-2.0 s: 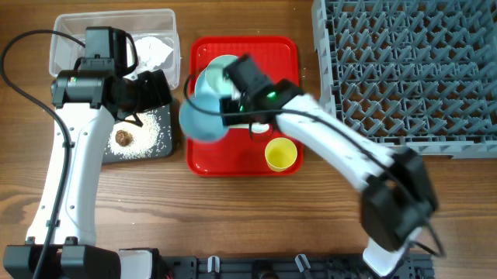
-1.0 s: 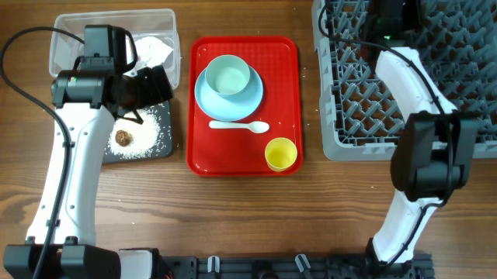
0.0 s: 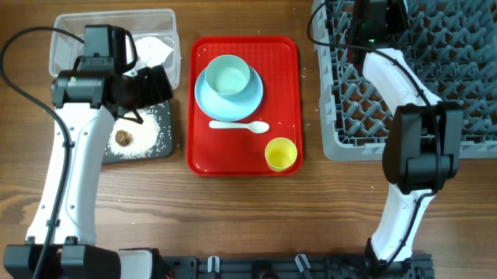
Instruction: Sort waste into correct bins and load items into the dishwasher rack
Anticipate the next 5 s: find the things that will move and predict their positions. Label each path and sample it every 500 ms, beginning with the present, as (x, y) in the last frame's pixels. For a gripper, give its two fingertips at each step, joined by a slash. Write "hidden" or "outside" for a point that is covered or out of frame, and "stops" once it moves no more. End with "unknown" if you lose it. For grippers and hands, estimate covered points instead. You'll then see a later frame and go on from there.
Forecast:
pale green bowl: (228, 75) (228, 75) (228, 75) (228, 75) (228, 75) (228, 75) (228, 75) (228, 78) (246, 71) (318, 19) hidden
robot's right gripper: (403, 6)/(404, 6) (400, 8)/(400, 8) (368, 30)/(387, 19) (349, 38)/(381, 21) (339, 26)/(373, 9) (295, 51)/(328, 33) (241, 75)/(264, 68) (240, 87)/(253, 88) (247, 85)/(247, 85) (409, 18)/(410, 18) (423, 60)/(423, 60)

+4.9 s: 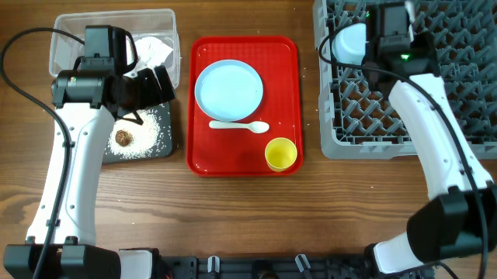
pale green bowl: hidden (408, 63) (390, 66) (367, 63) (352, 73) (349, 76) stops
light blue plate: (228, 91) (228, 91) (228, 91) (228, 91) (228, 91) (225, 92) (221, 94) (217, 96) (300, 52) (413, 23) (415, 52)
white plastic spoon: (240, 126) (240, 126) (240, 126) (240, 126) (240, 126) (241, 131) (241, 137) (242, 142) stops
robot's right gripper: (425, 53)/(426, 53) (420, 53)/(420, 53) (395, 56)/(395, 55) (340, 67)/(353, 49) (325, 75)/(343, 58) (236, 80)/(254, 76) (250, 99)/(265, 102) (248, 106)/(248, 107) (309, 15)/(310, 15) outside (440, 34)/(445, 32)

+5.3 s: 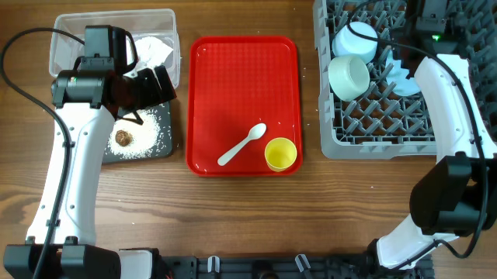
yellow cup: (280, 154) (280, 154) (280, 154) (280, 154) (280, 154) (280, 154) (280, 154) (279, 154) (271, 120) (262, 55) (263, 34)
robot's left gripper: (132, 102)/(170, 88) (140, 100)/(178, 85) (209, 113)/(247, 118) (244, 136)/(274, 147) (243, 120)/(276, 129) (252, 135)/(276, 145) (272, 144)/(276, 146) (272, 146)/(273, 147) (265, 122)/(265, 122) (254, 54)/(254, 54) (251, 32)/(251, 32)
robot's right gripper: (410, 39)/(456, 32) (336, 47)/(370, 43) (383, 38)/(420, 46) (391, 44)/(428, 56) (391, 45)/(428, 56) (391, 46)/(428, 58) (391, 46)/(428, 58) (391, 47)/(428, 58) (387, 49)/(422, 60) (357, 39)/(370, 33) (277, 62)/(280, 37)

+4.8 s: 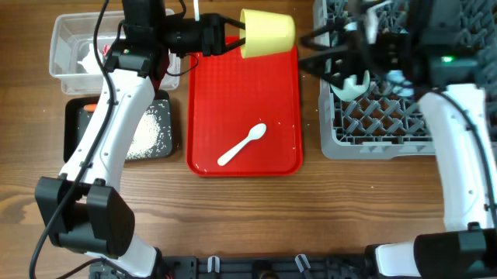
yellow cup: (267, 33) (257, 36) (261, 41) (303, 29) (359, 66) (375, 103) (369, 117) (365, 122) stops
robot's left gripper: (257, 33)/(257, 33) (253, 39)/(253, 39) (260, 47)/(260, 47) (262, 49)/(261, 49) (262, 47)/(262, 48) (222, 74)/(238, 69) (199, 76)/(219, 71) (197, 76)/(221, 71) (195, 76)/(221, 71) (146, 87)/(184, 78) (133, 89)/(172, 79)
robot's right gripper: (297, 65)/(297, 42) (271, 55)/(279, 30) (267, 54)/(271, 32) (297, 42)/(303, 24) (373, 54)/(388, 60) (377, 104)/(402, 111) (364, 108)/(389, 113) (355, 109)/(385, 113) (330, 86)/(359, 86) (239, 130)/(263, 127) (228, 153)/(250, 151)

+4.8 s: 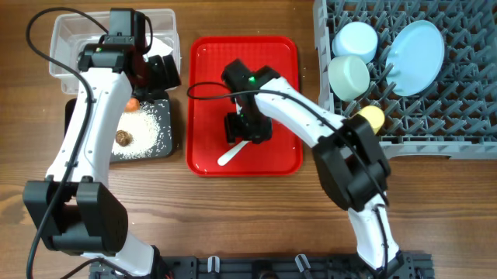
white plastic spoon: (242, 143) (245, 137) (264, 111) (257, 107) (248, 111) (241, 114) (247, 109) (278, 77) (363, 81) (379, 108) (374, 113)
robot's right gripper: (231, 146)/(253, 144) (239, 143)/(248, 144) (265, 117)/(267, 117) (279, 111)/(280, 111) (267, 110)/(281, 105) (236, 111)/(249, 95) (245, 111)/(246, 110) (273, 86)/(275, 85) (375, 67)/(378, 68) (381, 81)/(403, 83) (366, 69)/(405, 78)

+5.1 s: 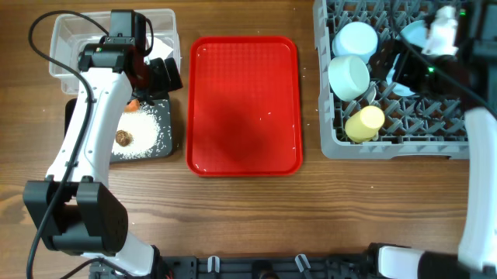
robot's left gripper: (136, 93)/(175, 82) (136, 93)/(175, 82) (137, 93)/(175, 82) (137, 93)/(175, 82) (137, 93)/(175, 82) (137, 93)/(175, 82) (146, 61)/(184, 51) (143, 132)/(181, 129) (126, 142)/(166, 140) (134, 149)/(171, 147) (136, 149)/(174, 148)
robot's right gripper: (372, 58)/(409, 76) (407, 57)/(448, 82) (378, 131)/(412, 144) (360, 142)/(397, 145) stops

